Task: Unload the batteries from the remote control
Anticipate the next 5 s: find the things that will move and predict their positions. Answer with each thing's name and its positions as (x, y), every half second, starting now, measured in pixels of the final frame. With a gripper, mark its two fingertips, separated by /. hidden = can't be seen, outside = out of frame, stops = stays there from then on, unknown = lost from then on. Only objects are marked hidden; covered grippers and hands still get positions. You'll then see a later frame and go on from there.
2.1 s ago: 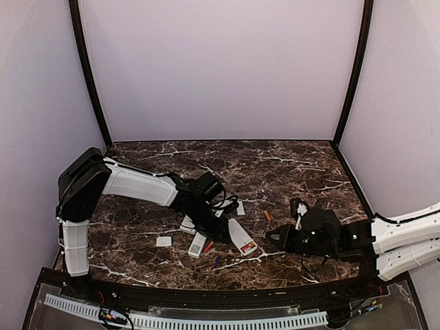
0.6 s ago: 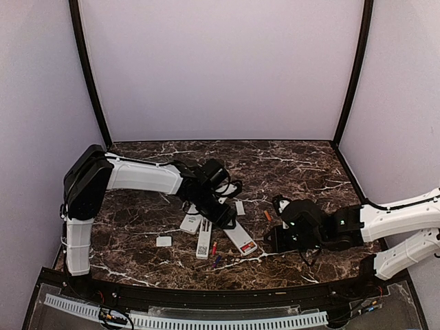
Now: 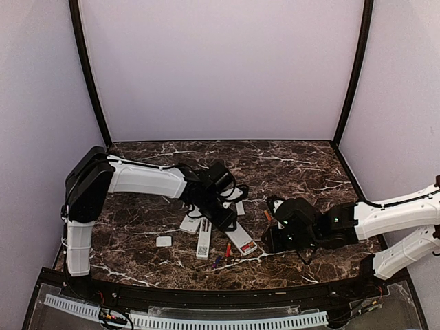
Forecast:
red-orange battery: (228, 250) (223, 250) (220, 249) stops
red-orange battery: (247, 246) (247, 246) (247, 246) (246, 246) (243, 247) (241, 247) (242, 248) (243, 249) (243, 249) (242, 248) (233, 251)
thin clear-handled screwdriver: (264, 239) (265, 240) (265, 240) (265, 240) (265, 240) (265, 241) (265, 243) (265, 245) (262, 245) (260, 245) (252, 241)
robot's right gripper: (263, 238)/(265, 237) (265, 238)/(267, 238) (264, 239)/(266, 239) (266, 240)/(268, 240) (268, 241)/(269, 241) (265, 239)/(266, 239) (266, 237)/(268, 238) (264, 245)/(266, 245) (260, 243)/(262, 243) (257, 244)/(259, 244) (244, 236)/(246, 236)

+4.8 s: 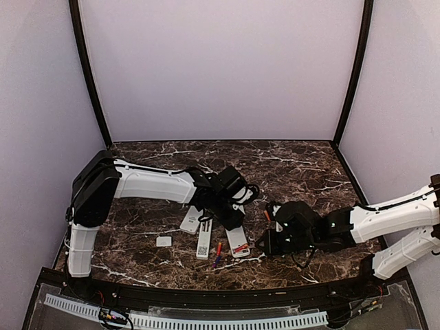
wide white remote control: (236, 239) (236, 239) (237, 239) (238, 238) (236, 239) (238, 242) (243, 246) stops
red-orange battery: (240, 248) (225, 254) (225, 254) (225, 254) (218, 252) (213, 250) stops
thin clear-handled screwdriver: (258, 245) (244, 236) (254, 239) (265, 241) (258, 242) (257, 241) (262, 238) (257, 237) (249, 237) (244, 238) (244, 239)
robot's left gripper: (233, 222)/(239, 228) (233, 221)/(240, 228) (228, 220)/(241, 232) (218, 229)/(236, 237) (223, 231)/(241, 234) (239, 233)/(253, 235) (250, 232)/(262, 235) (228, 222)/(236, 222) (222, 232)/(227, 232) (222, 235)/(225, 235) (224, 239)/(225, 239)
robot's right gripper: (256, 245)/(258, 245) (241, 235)/(243, 234) (254, 238)/(256, 238) (265, 241)/(268, 241) (259, 243)/(261, 243) (250, 241)/(252, 241) (270, 235)/(271, 235) (261, 238)/(263, 239) (246, 234)/(248, 234) (241, 238)/(243, 239) (241, 239)/(243, 239)

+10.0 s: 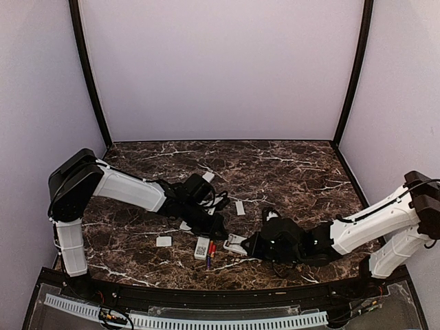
thin clear-handled screwdriver: (245, 244) (245, 245) (251, 240) (253, 236) (253, 236) (249, 240) (247, 243) (246, 243) (247, 243) (246, 237) (253, 223)
robot's left gripper: (227, 238)/(227, 238) (227, 238)/(227, 238) (227, 238)/(228, 238) (220, 234)/(227, 235) (219, 234)/(226, 235) (221, 242)/(226, 243) (223, 249)/(227, 250) (225, 249)/(228, 250) (230, 251)/(231, 251) (224, 248)/(228, 250) (199, 216)/(213, 217)
robot's right gripper: (243, 244)/(245, 244) (243, 244)/(245, 245) (250, 240)/(251, 241) (252, 236)/(254, 237) (250, 237)/(252, 238) (245, 241)/(247, 241) (244, 243)/(246, 243) (244, 242)/(246, 243) (244, 242)/(246, 243) (244, 234)/(246, 235) (248, 226)/(250, 226)

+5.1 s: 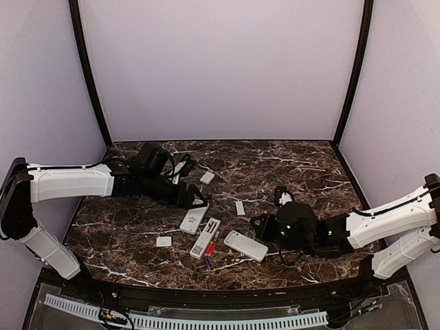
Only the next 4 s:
robot's left gripper: (192, 203)/(206, 203) (127, 163)/(142, 156) (121, 165)/(138, 160) (124, 165)/(139, 161) (197, 200)/(210, 202) (236, 215)/(244, 216) (235, 219)/(244, 221) (181, 176)/(196, 175) (93, 170)/(112, 161)
robot's right gripper: (252, 220)/(254, 220) (257, 218)/(259, 218) (252, 220)/(263, 222) (254, 217)/(273, 220) (252, 218)/(271, 222) (251, 216)/(268, 221) (250, 214)/(267, 220) (269, 194)/(290, 199) (335, 156)/(355, 164)

